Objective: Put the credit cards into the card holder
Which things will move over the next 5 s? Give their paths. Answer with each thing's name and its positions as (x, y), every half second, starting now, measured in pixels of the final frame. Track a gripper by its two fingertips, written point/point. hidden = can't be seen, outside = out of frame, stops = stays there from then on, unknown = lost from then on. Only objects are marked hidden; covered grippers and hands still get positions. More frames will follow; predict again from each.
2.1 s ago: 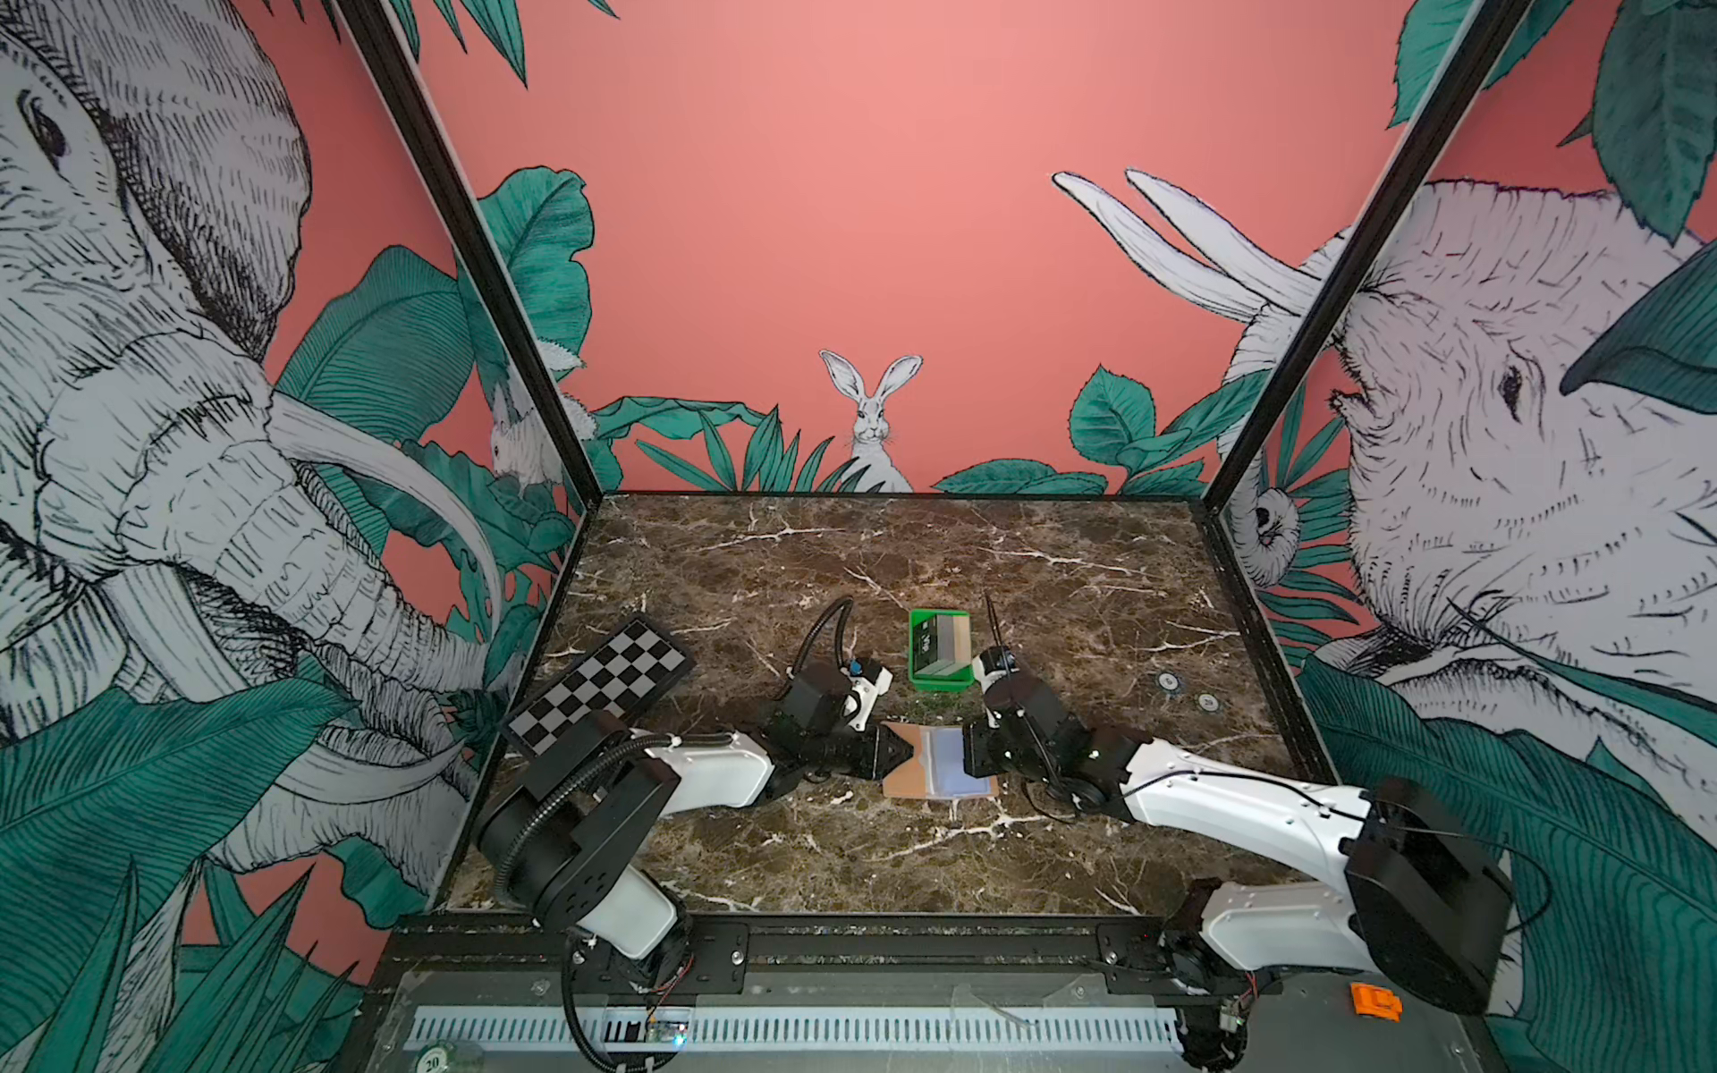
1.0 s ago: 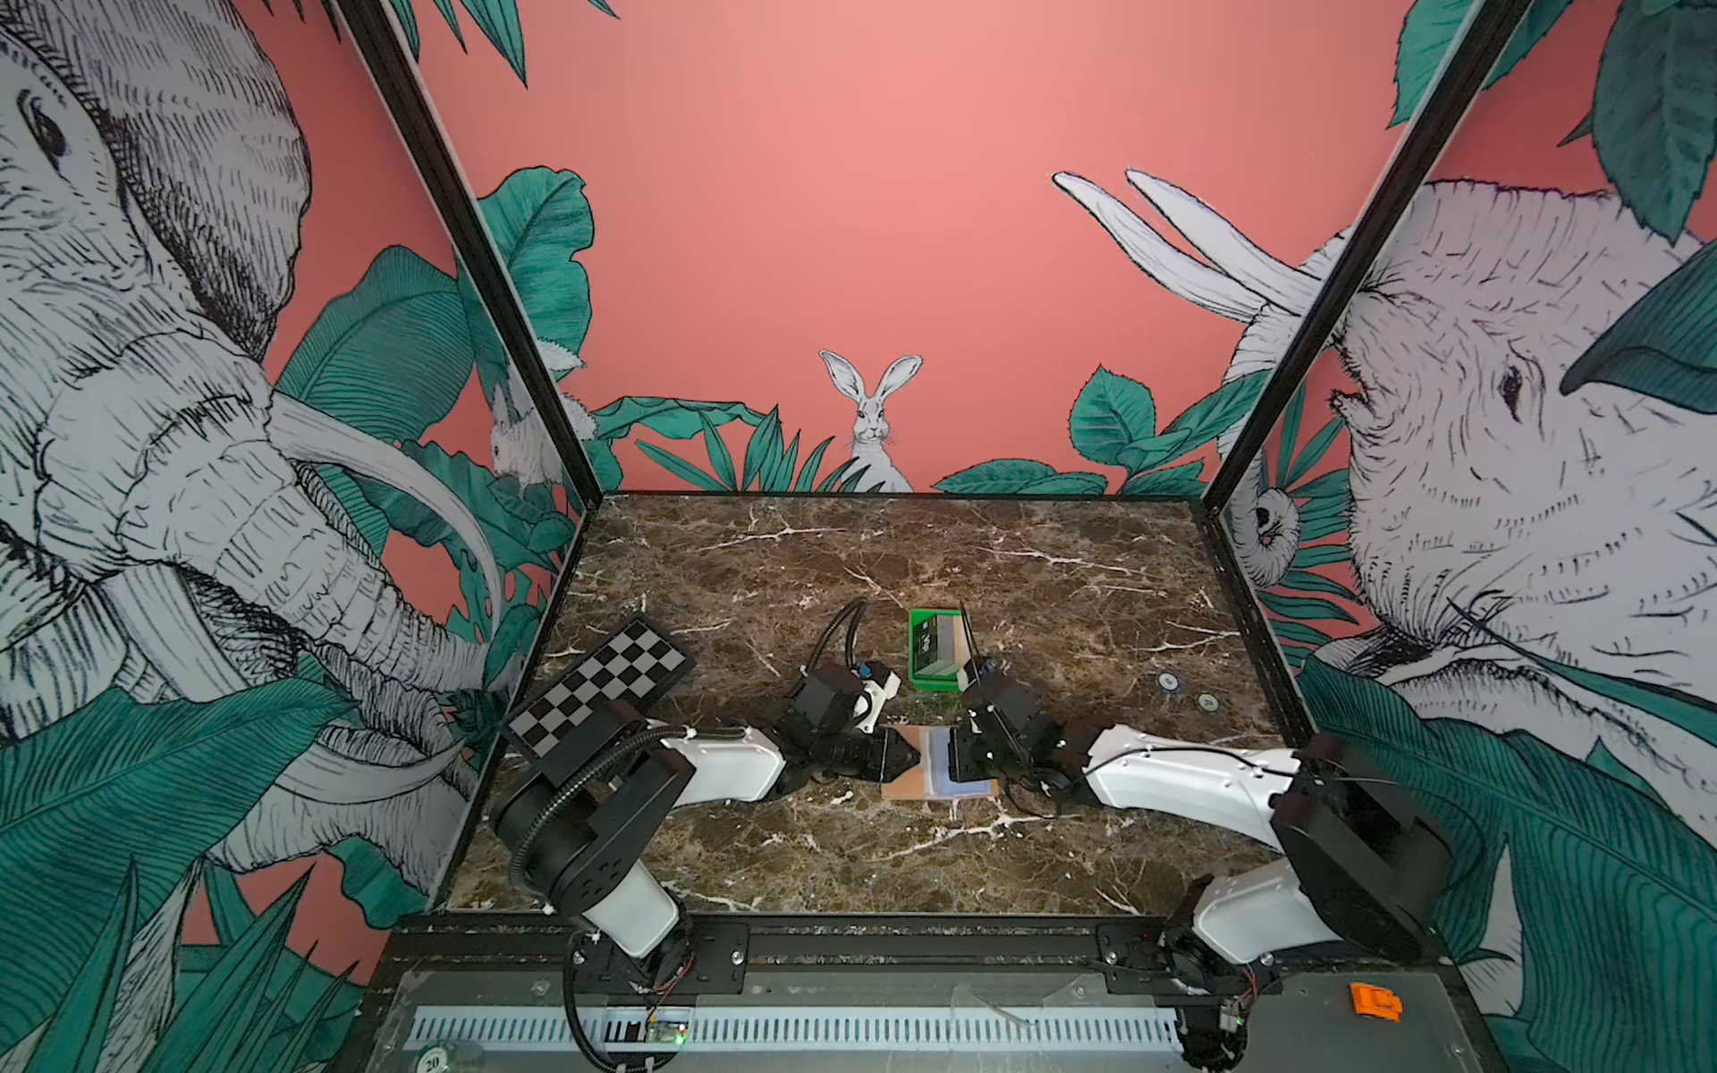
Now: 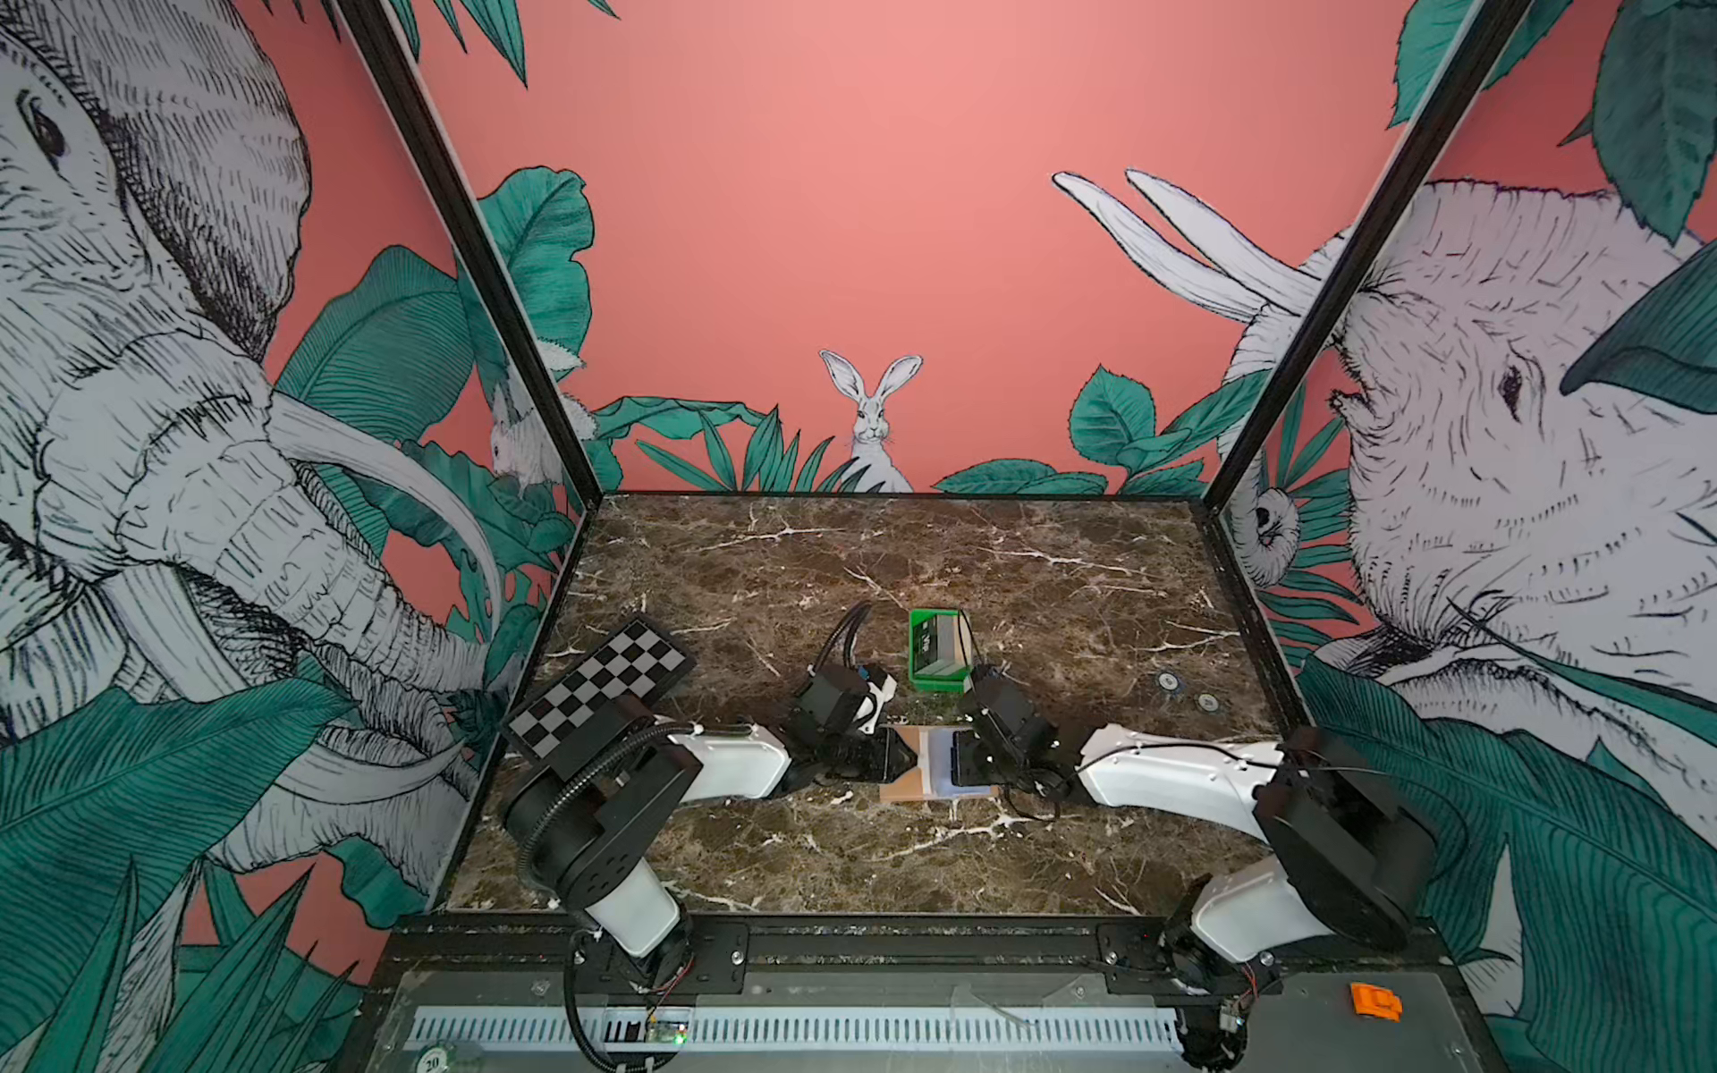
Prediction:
robot's left gripper: (904, 760)/(915, 761) (904, 750)/(915, 749) (908, 735)/(919, 734) (902, 750)/(913, 749) (904, 749)/(915, 749) (905, 740)/(916, 739) (899, 699)/(913, 701) (868, 664)/(918, 674) (864, 663)/(914, 672) (872, 657)/(917, 662) (889, 643)/(931, 649)
robot's right gripper: (949, 757)/(949, 757) (958, 759)/(958, 759) (981, 757)/(981, 757) (1003, 758)/(1003, 758) (1005, 756)/(1005, 756) (1003, 747)/(1003, 747) (988, 710)/(1015, 711) (979, 674)/(1039, 677) (968, 658)/(1028, 655) (974, 666)/(1024, 662) (964, 653)/(1009, 654)

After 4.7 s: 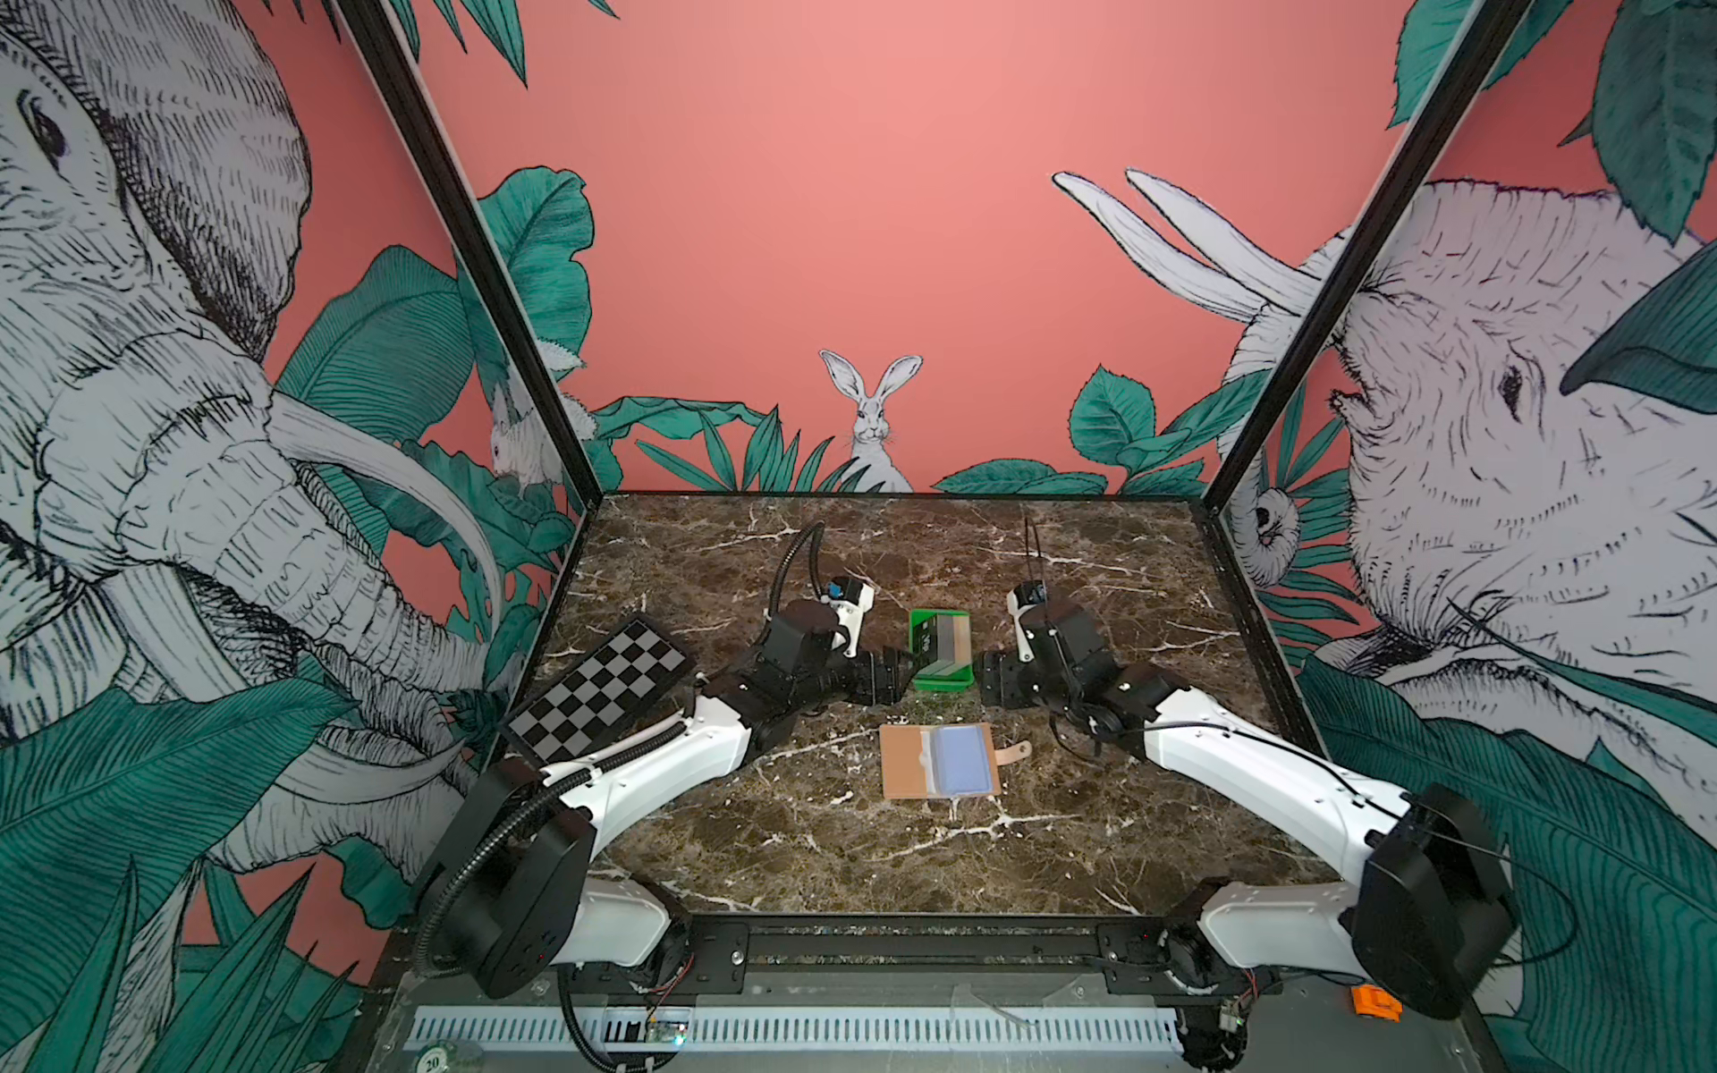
robot's left gripper: (876, 657)/(919, 662) (895, 646)/(933, 650) (899, 647)/(926, 647) (913, 651)/(933, 650) (923, 645)/(935, 644) (924, 648)/(933, 646) (928, 648)/(934, 647) (930, 649)/(937, 648) (933, 650)/(938, 649) (924, 652)/(931, 651) (903, 680)/(914, 679)
robot's right gripper: (971, 666)/(1020, 663) (957, 643)/(1000, 645) (938, 637)/(984, 643) (937, 631)/(988, 640) (931, 636)/(980, 646) (938, 632)/(987, 644) (942, 643)/(990, 656) (945, 647)/(992, 661) (952, 648)/(1000, 661) (955, 656)/(1001, 669) (955, 661)/(975, 669)

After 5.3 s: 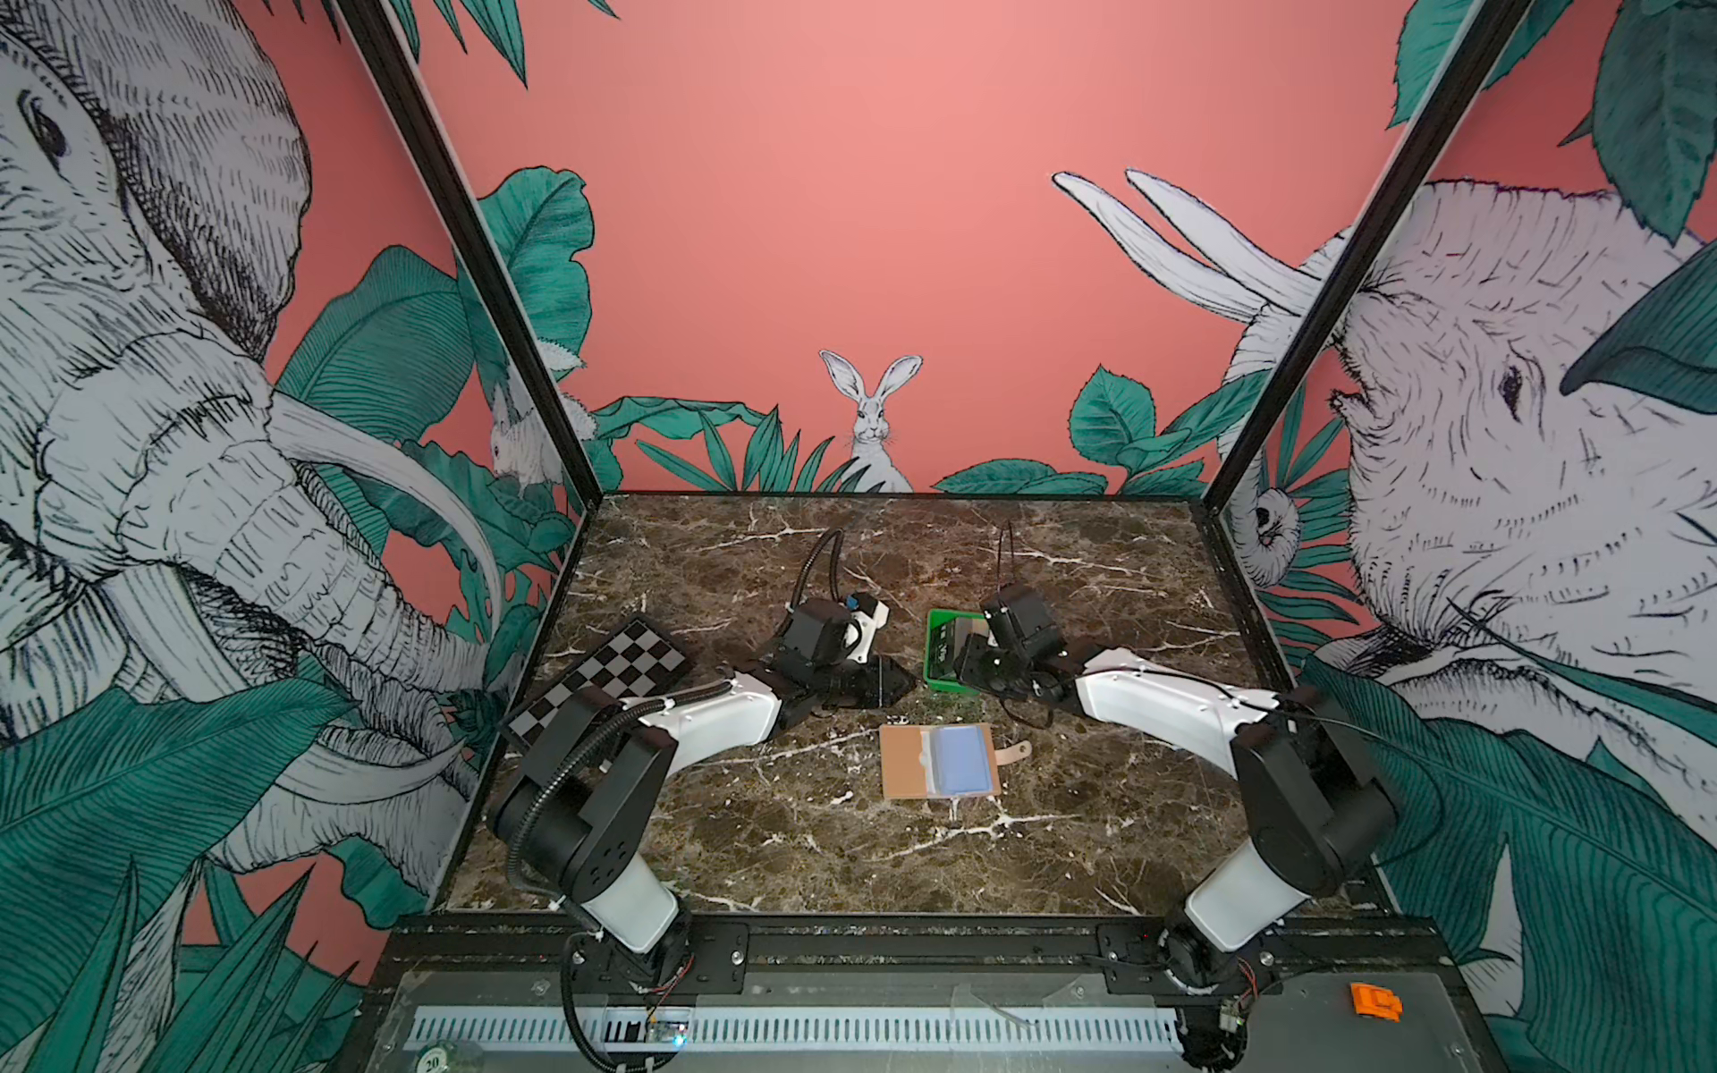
robot's left gripper: (904, 682)/(915, 682) (905, 684)/(916, 684) (905, 684)/(916, 684) (906, 684)/(916, 684) (908, 685)/(918, 685) (896, 686)/(907, 683) (902, 677)/(911, 674) (916, 682)/(924, 681) (934, 680)/(939, 682) stops
robot's right gripper: (949, 663)/(961, 669) (945, 664)/(953, 668) (943, 668)/(947, 670) (946, 665)/(946, 665) (957, 650)/(957, 650) (965, 661)/(965, 661) (976, 673)/(976, 673) (986, 683)/(987, 683) (990, 690)/(990, 690) (981, 690)/(981, 690) (977, 699)/(977, 699)

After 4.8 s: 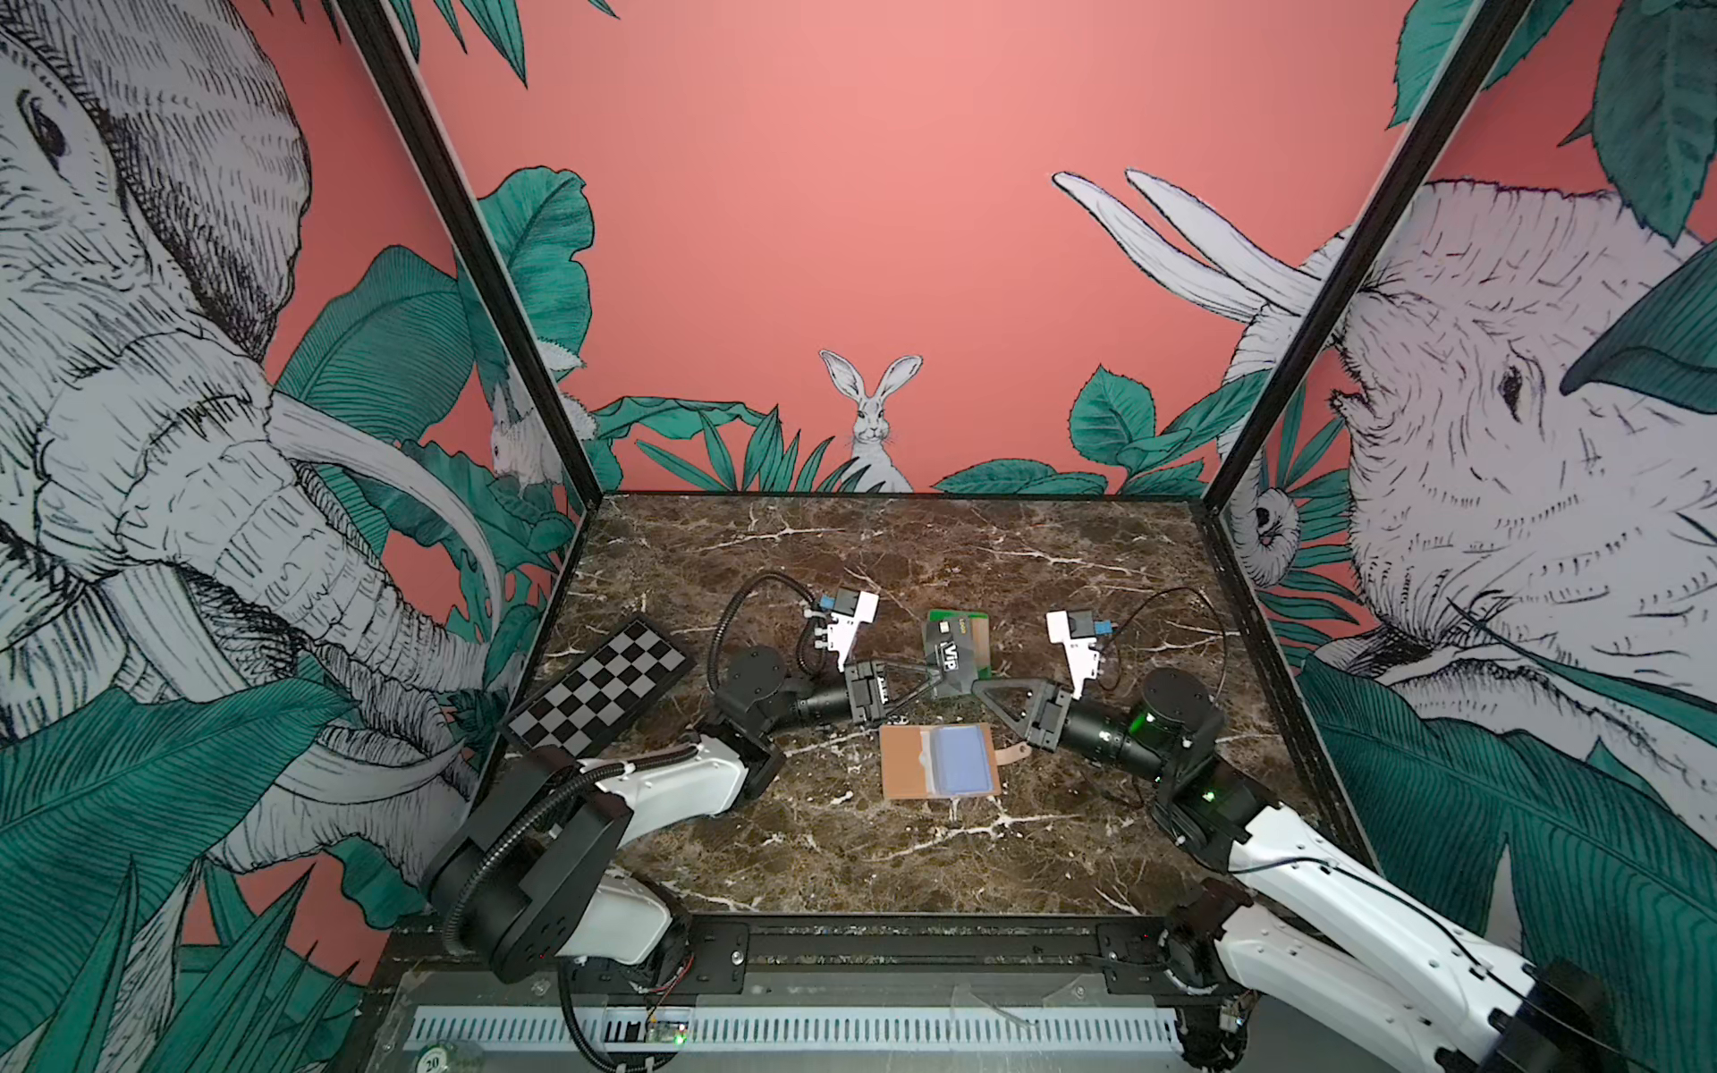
black VIP credit card: (952, 660) (950, 663) (947, 671) (935, 689) (924, 708) (912, 727) (916, 739) (918, 743) stops
robot's left gripper: (939, 673)/(940, 673) (939, 669)/(939, 669) (937, 677)/(937, 677) (919, 692)/(919, 692) (902, 719)/(902, 719) (907, 735)/(907, 735) (910, 745)/(910, 745) (911, 750)/(911, 750) (918, 758)/(918, 758) stops
robot's right gripper: (977, 696)/(977, 696) (978, 704)/(978, 704) (980, 709)/(983, 709) (987, 718)/(1013, 721) (992, 730)/(1036, 725) (978, 729)/(1021, 722) (963, 730)/(1007, 725) (980, 728)/(1035, 739) (968, 738)/(1021, 745) (962, 740)/(1014, 746) (961, 750)/(1013, 757)

